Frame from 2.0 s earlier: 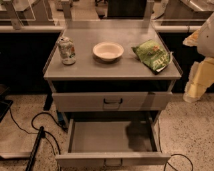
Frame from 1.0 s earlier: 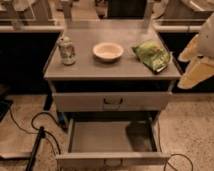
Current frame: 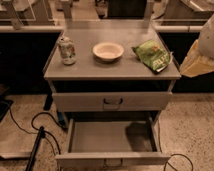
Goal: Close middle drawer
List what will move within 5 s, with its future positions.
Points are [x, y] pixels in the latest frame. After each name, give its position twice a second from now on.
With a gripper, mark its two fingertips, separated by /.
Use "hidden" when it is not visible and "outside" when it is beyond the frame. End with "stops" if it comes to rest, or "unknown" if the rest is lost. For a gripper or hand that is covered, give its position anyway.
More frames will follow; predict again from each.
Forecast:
robot gripper with yellow fingers: [180, 69]/[182, 73] [188, 97]/[189, 101] [189, 112]/[190, 116] [187, 120]/[188, 125] [184, 140]/[185, 145] [178, 155]/[180, 160] [175, 161]/[177, 165] [171, 163]/[173, 167] [162, 170]/[164, 170] [156, 170]/[158, 170] [153, 170]/[155, 170]

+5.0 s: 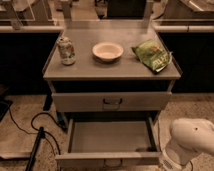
gray drawer with metal handle: [112, 142] [112, 142] [112, 142] [112, 142] [112, 142] [112, 141] [112, 140] [112, 138] [112, 135] [112, 133] [112, 131]
robot gripper with yellow fingers: [153, 170]/[155, 170] [150, 170]/[152, 170] [147, 170]/[149, 170] [142, 168]/[144, 169] [138, 165]/[140, 167] [133, 162]/[136, 165] [131, 159]/[133, 163] [131, 155]/[133, 159] [131, 148]/[133, 152] [132, 147]/[134, 151] [134, 140]/[136, 144]

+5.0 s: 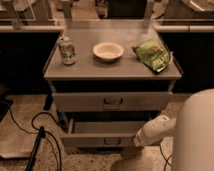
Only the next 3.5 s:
gray drawer with metal handle: [112, 131] [112, 128] [111, 127] [111, 126] [111, 124] stops
robot gripper with yellow fingers: [134, 140]/[136, 144] [135, 137]/[137, 141] [136, 134]/[137, 138] [135, 127]/[137, 131] [135, 124]/[137, 128] [136, 123]/[138, 127] [139, 124]/[141, 128] [149, 124]/[151, 128]

